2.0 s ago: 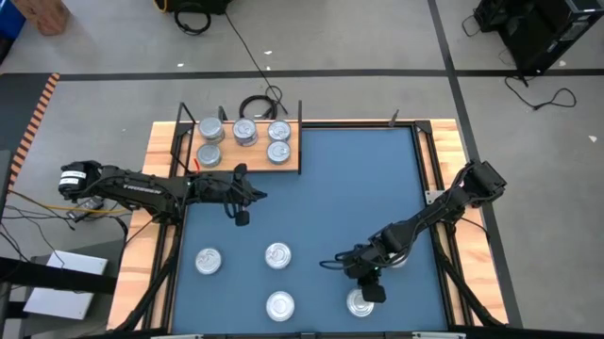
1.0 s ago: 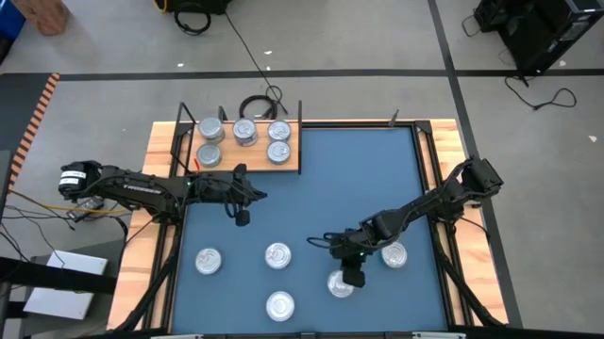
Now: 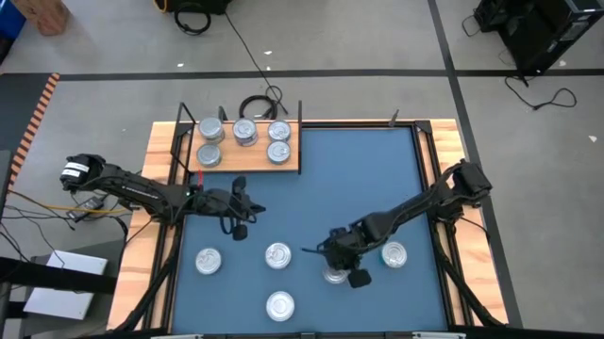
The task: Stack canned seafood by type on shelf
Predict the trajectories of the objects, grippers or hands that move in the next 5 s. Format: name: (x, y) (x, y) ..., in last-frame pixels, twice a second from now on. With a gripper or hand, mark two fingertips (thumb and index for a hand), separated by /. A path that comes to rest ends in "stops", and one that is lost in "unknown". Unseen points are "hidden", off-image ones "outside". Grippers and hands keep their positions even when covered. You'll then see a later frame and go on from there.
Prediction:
silver seafood can: (335, 270) (323, 241) (319, 213) (319, 212) (317, 214) (310, 223) (302, 229) stops
robot's left gripper: (266, 210)/(266, 210) (266, 209)/(266, 209) (268, 209)/(268, 209) (268, 209)/(268, 209) (268, 209)/(268, 209) (268, 209)/(268, 209) (268, 209)/(268, 209) (268, 209)/(268, 209) (275, 221)/(274, 226) (292, 216)/(291, 235) (299, 218)/(298, 237)
robot's right gripper: (340, 269)/(340, 269) (328, 240)/(328, 240) (320, 215)/(321, 212) (316, 227)/(317, 219) (317, 223)/(317, 222) (309, 229)/(309, 228) (299, 233)/(299, 233) (302, 230)/(302, 230) stops

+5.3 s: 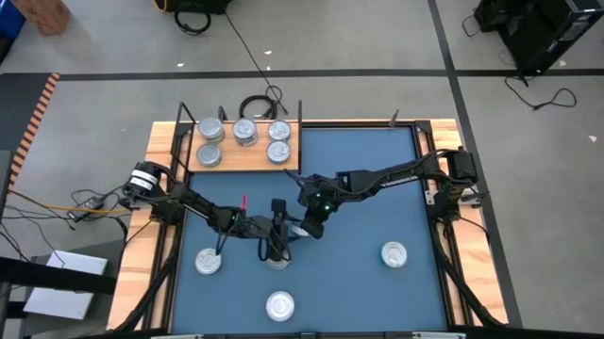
silver seafood can: (302, 225) (296, 222) (275, 192) (252, 164) (246, 156) stops
robot's left gripper: (302, 221)/(300, 237) (297, 219)/(297, 228) (274, 191)/(275, 200) (250, 164)/(253, 172) (242, 154)/(245, 162) (243, 155)/(246, 163) (241, 153)/(246, 166) (237, 153)/(242, 166) (253, 196)/(253, 201) (266, 226)/(265, 230) (273, 242)/(272, 247)
robot's right gripper: (301, 228)/(301, 228) (299, 226)/(299, 226) (305, 214)/(306, 214) (306, 215)/(306, 215) (306, 217)/(306, 216) (305, 220)/(305, 220) (305, 220)/(305, 220) (305, 220)/(305, 220) (306, 225)/(306, 224) stops

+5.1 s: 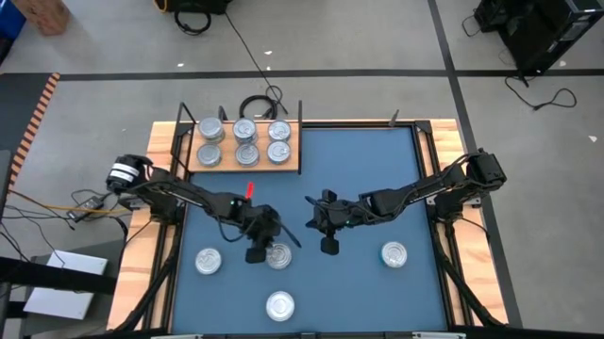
silver can with teal label: (277, 255) (275, 255) (272, 243) (273, 233) (273, 233) (273, 234) (273, 232) (272, 226) (275, 224) (283, 220) (287, 216)
robot's left gripper: (273, 241)/(272, 247) (275, 242)/(275, 243) (276, 227)/(276, 227) (277, 216)/(277, 216) (264, 247)/(263, 248) (266, 241)/(264, 245) (266, 238)/(265, 241) (268, 237)/(268, 237) (273, 233)/(273, 233) (281, 230)/(281, 230) (286, 225)/(286, 225)
robot's right gripper: (307, 227)/(307, 226) (307, 226)/(307, 225) (307, 225)/(307, 224) (309, 229)/(309, 229) (303, 235)/(303, 231) (301, 233)/(302, 230) (301, 233)/(301, 230) (301, 232)/(301, 231) (301, 231)/(301, 223) (301, 234)/(300, 223) (297, 232)/(295, 218)

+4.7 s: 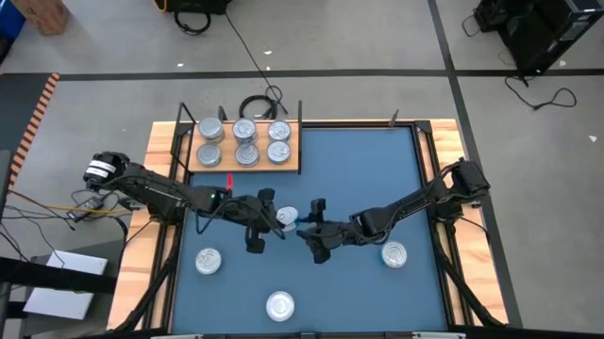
silver can with teal label: (287, 218) (288, 215) (291, 217) (293, 219) (287, 204) (282, 190) (274, 167) (265, 143) (266, 132) (272, 130) (276, 129)
robot's left gripper: (285, 227)/(285, 227) (288, 222)/(288, 222) (290, 224)/(290, 224) (291, 225)/(291, 225) (287, 224)/(286, 228) (267, 222)/(267, 222) (252, 216)/(252, 217) (251, 219)/(251, 220) stops
robot's right gripper: (298, 234)/(297, 222) (297, 232)/(295, 217) (298, 224)/(295, 211) (296, 225)/(294, 215) (296, 223)/(294, 215) (289, 207)/(289, 198) (281, 163)/(282, 154) (266, 148)/(266, 140) (267, 135)/(267, 128) (275, 136)/(275, 128) (277, 132)/(278, 125)

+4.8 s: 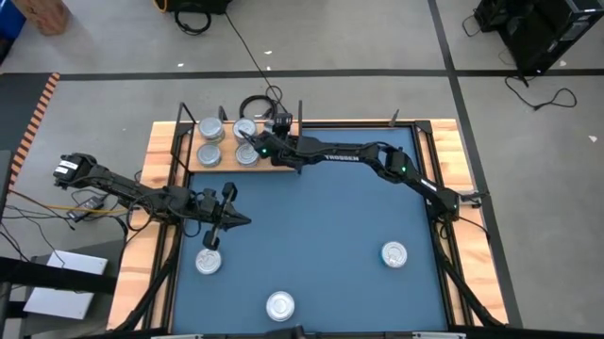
human hand: outside (294, 335)/(303, 330) (295, 335)/(300, 318) (300, 334)/(305, 316) (301, 335)/(305, 316) (300, 336)/(305, 318) outside outside outside outside outside
robot's right gripper: (277, 134)/(277, 126) (278, 132)/(279, 124) (277, 137)/(279, 126) (281, 141)/(283, 127) (281, 141)/(283, 125) (280, 140)/(282, 125) (267, 142)/(270, 129) (247, 146)/(247, 145) (234, 146)/(234, 146) (227, 148)/(227, 148) (229, 159)/(229, 159)

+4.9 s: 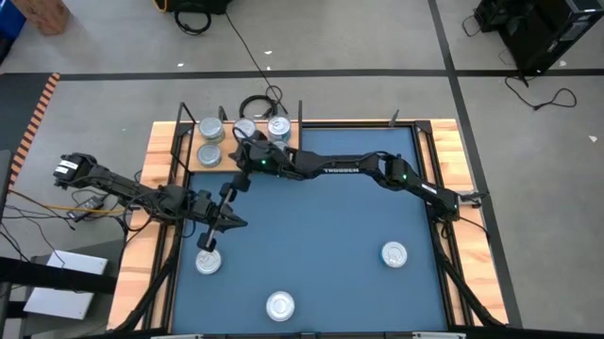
robot's left gripper: (246, 223)/(246, 224) (244, 226)/(243, 227) (241, 227)/(241, 228) (241, 225)/(241, 226) (250, 229)/(249, 229) (256, 240)/(256, 240) (260, 256)/(260, 256) (262, 260)/(262, 261) (263, 258)/(263, 258) stops
robot's right gripper: (229, 158)/(229, 158) (230, 166)/(230, 166) (238, 177)/(238, 177) (266, 204)/(266, 204) (283, 214)/(283, 214) (286, 234)/(286, 234) (289, 254)/(289, 253) (293, 270)/(293, 270) (296, 282)/(296, 281) (289, 296)/(289, 296) (286, 300)/(286, 299)

